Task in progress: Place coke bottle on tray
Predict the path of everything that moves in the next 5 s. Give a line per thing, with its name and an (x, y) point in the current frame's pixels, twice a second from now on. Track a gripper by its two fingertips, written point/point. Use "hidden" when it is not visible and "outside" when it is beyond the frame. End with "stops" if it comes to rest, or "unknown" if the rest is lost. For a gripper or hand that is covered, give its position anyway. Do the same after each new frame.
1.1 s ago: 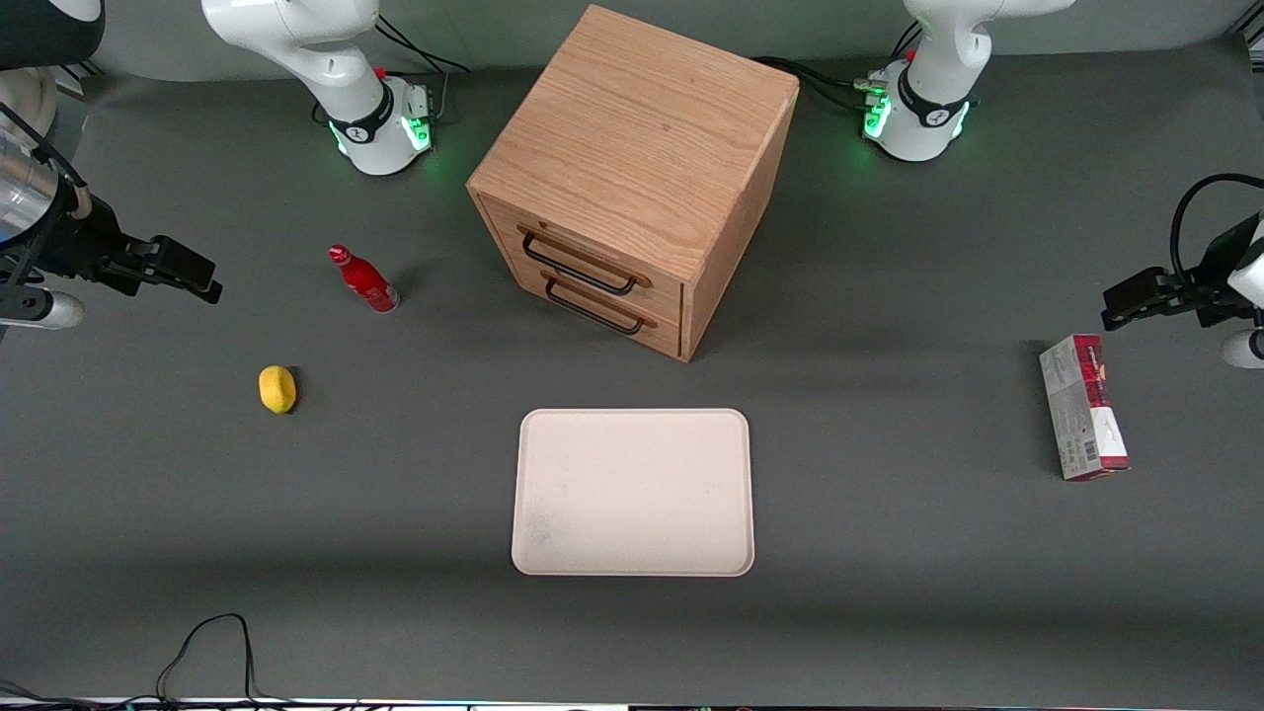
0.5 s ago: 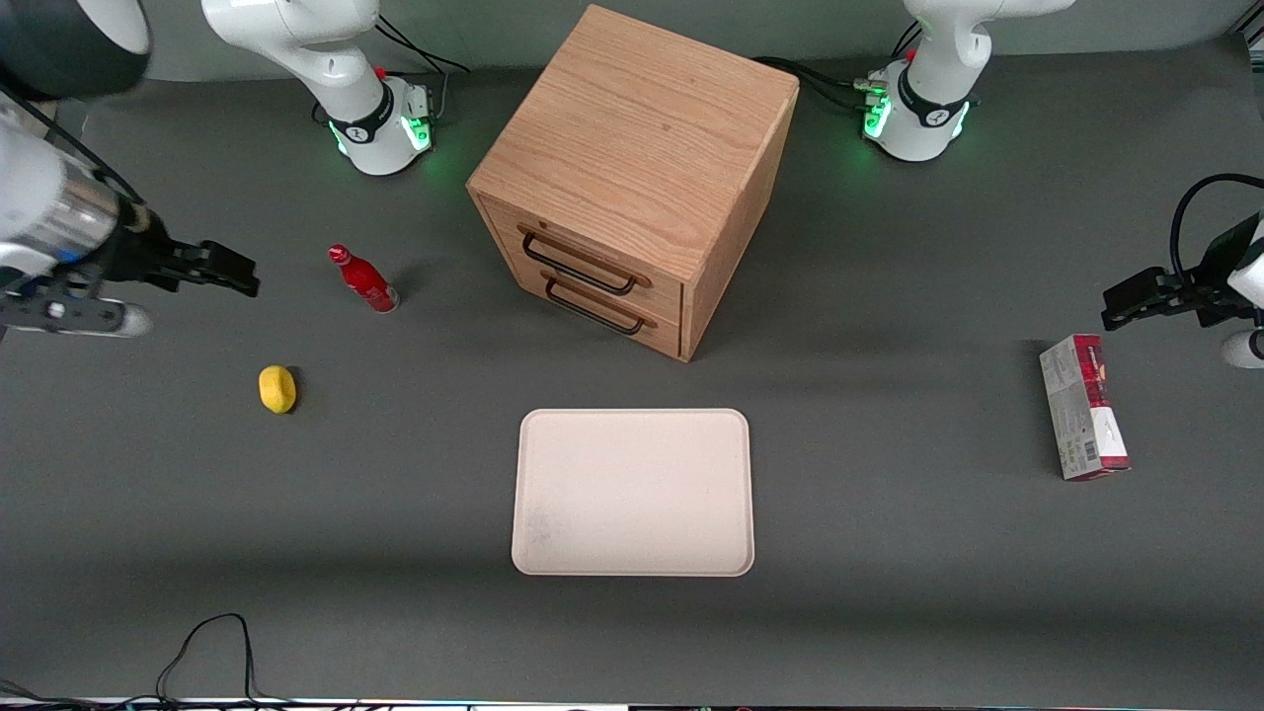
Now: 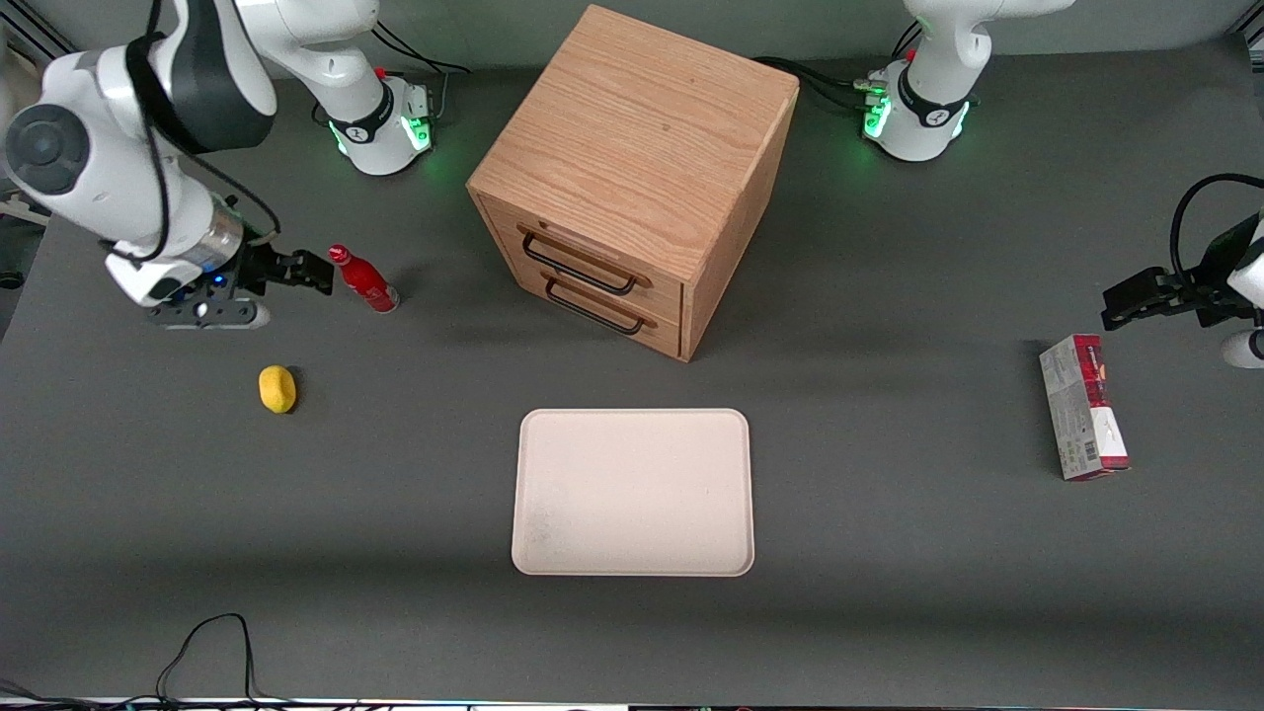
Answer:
red coke bottle: (365, 280) (365, 280) (365, 280) (365, 280) (371, 280) (340, 310) (290, 338) (337, 371) (401, 417) (464, 468) (528, 518)
gripper: (266, 289)/(328, 289) (304, 265)/(359, 262) (323, 263)/(375, 258) (336, 260)/(376, 256) (345, 261)/(364, 259) (317, 284)/(337, 283) (252, 311)/(276, 312) (272, 344)/(297, 346) (447, 408)/(471, 412) (505, 482)/(527, 486) (517, 499)/(538, 501)

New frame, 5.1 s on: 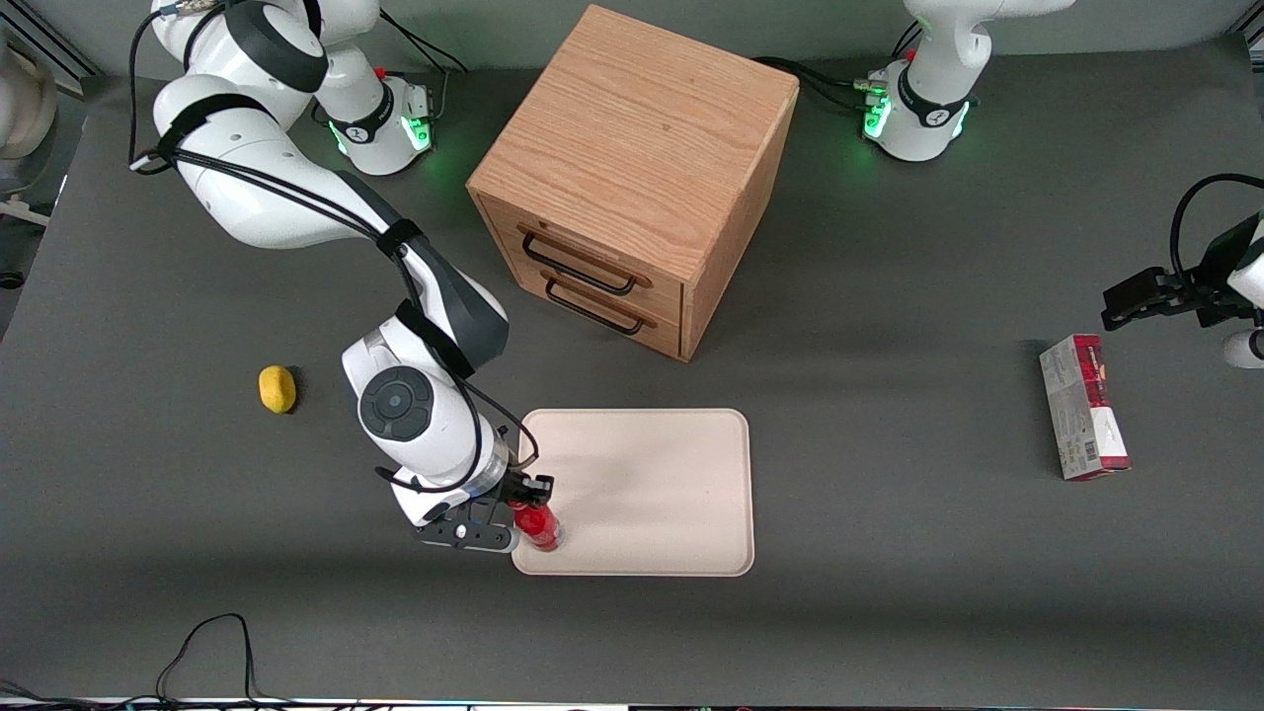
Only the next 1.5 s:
gripper: (516, 501)/(537, 503) (493, 506)/(550, 511) (376, 464)/(444, 471) (180, 359)/(252, 361)

